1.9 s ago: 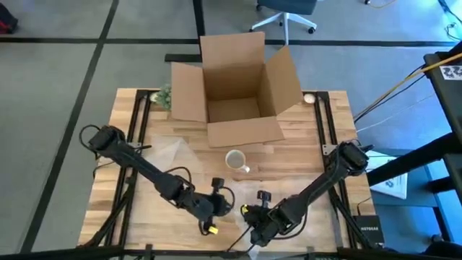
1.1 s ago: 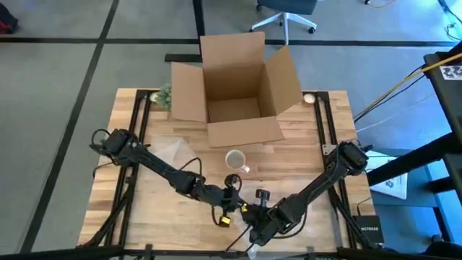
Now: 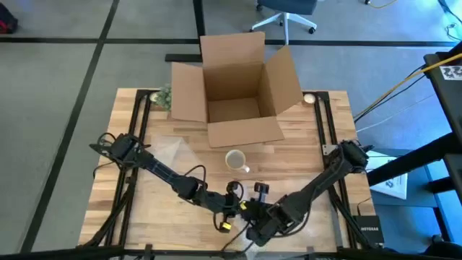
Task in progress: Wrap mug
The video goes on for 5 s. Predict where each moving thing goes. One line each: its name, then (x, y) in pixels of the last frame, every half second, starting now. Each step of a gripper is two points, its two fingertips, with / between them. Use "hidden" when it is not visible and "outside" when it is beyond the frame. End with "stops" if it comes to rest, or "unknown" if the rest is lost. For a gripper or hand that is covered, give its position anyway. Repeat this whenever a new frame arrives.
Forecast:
left gripper: (247, 211)/(246, 208) (247, 211)/(246, 208) (247, 211)/(246, 208) (247, 211)/(246, 208) (241, 206)/(239, 200) (245, 209)/(244, 204) (247, 211)/(246, 207) stops

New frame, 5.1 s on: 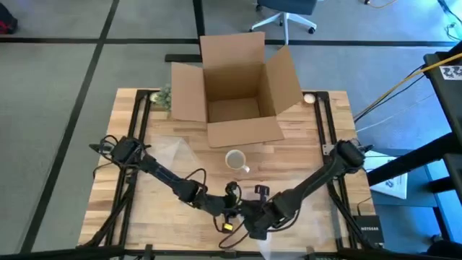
left gripper: (247, 212)/(246, 209) (244, 215)/(244, 210) (240, 209)/(239, 203) (243, 206)/(242, 201) (247, 209)/(246, 205) stops
right gripper: (237, 209)/(238, 205) (238, 212)/(240, 208) (238, 214)/(240, 210) (238, 214)/(239, 211) (237, 214)/(239, 211) (236, 214)/(238, 209) (237, 218)/(239, 208) (236, 212)/(238, 207) (236, 212)/(238, 207) (247, 215)/(250, 207) (266, 220)/(270, 205)

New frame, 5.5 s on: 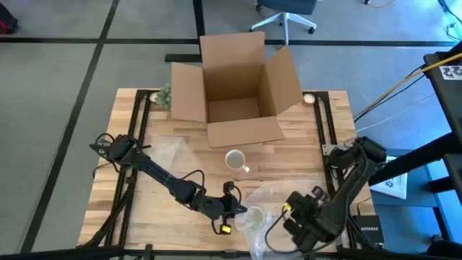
clear bubble wrap sheet: (284, 217) (284, 217) (283, 217) (276, 217) (263, 218) (261, 219) (261, 220) (263, 220) stops
left gripper: (247, 211)/(246, 209) (247, 211)/(246, 209) (247, 211)/(246, 209) (247, 211)/(246, 209) (248, 208)/(248, 206) (251, 198)/(251, 195) (252, 199)/(252, 196) (252, 207)/(251, 204) (251, 216)/(250, 213) stops
right gripper: (284, 225)/(291, 204) (292, 219)/(298, 204) (295, 214)/(300, 204) (279, 213)/(282, 210) (256, 214)/(258, 211) (255, 213)/(257, 209) (254, 214)/(256, 207) (255, 214)/(257, 205) (255, 215)/(257, 202) (277, 211)/(278, 198) (264, 215)/(264, 206)

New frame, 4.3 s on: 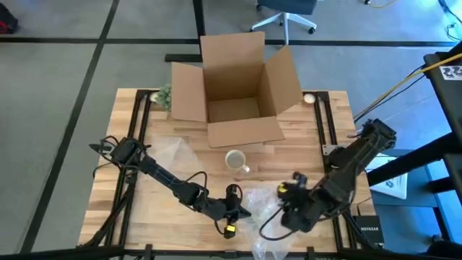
left gripper: (251, 216)/(250, 213) (251, 216)/(250, 213) (251, 216)/(250, 213) (251, 216)/(250, 212) (240, 204)/(237, 197) (239, 203)/(237, 196) (250, 213)/(249, 207) (250, 214)/(250, 211) (250, 214)/(250, 211) (250, 216)/(249, 213) (250, 220)/(249, 216)
right gripper: (280, 207)/(282, 192) (273, 217)/(272, 206) (252, 214)/(253, 206) (242, 212)/(243, 207) (242, 212)/(243, 209) (242, 213)/(243, 209) (241, 213)/(242, 208) (241, 213)/(243, 206) (242, 214)/(244, 206) stops

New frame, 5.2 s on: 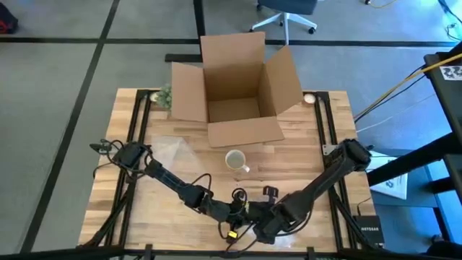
right gripper: (244, 216)/(246, 207) (250, 213)/(252, 204) (250, 215)/(252, 206) (256, 215)/(258, 206) (260, 216)/(262, 209) (255, 213)/(257, 208) (247, 215)/(249, 208) (258, 216)/(259, 206) (255, 216)/(257, 208) (257, 217)/(259, 208) (259, 218)/(261, 209)

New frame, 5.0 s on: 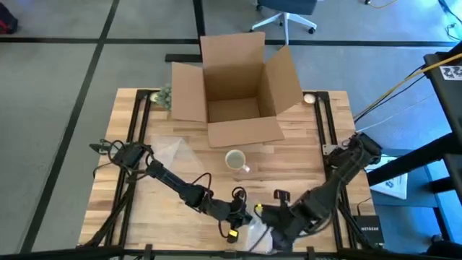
clear bubble wrap sheet: (263, 226) (263, 223) (263, 223) (262, 219) (262, 210) (262, 208) (259, 209) (254, 212) stops
left gripper: (253, 219)/(252, 216) (250, 217)/(249, 214) (251, 217)/(250, 214) (257, 215)/(256, 213) (264, 202)/(262, 199) (264, 198)/(263, 195) (263, 198)/(261, 195) (261, 201)/(259, 199) (260, 201)/(259, 198) (256, 200)/(254, 194) (240, 198)/(238, 185)
right gripper: (259, 218)/(261, 209) (257, 223)/(260, 216) (263, 222)/(266, 214) (262, 218)/(264, 213) (264, 215)/(267, 209) (270, 212)/(272, 204) (270, 203)/(272, 195) (265, 200)/(267, 195) (260, 199)/(262, 195) (253, 197)/(255, 192) (253, 196)/(255, 191)

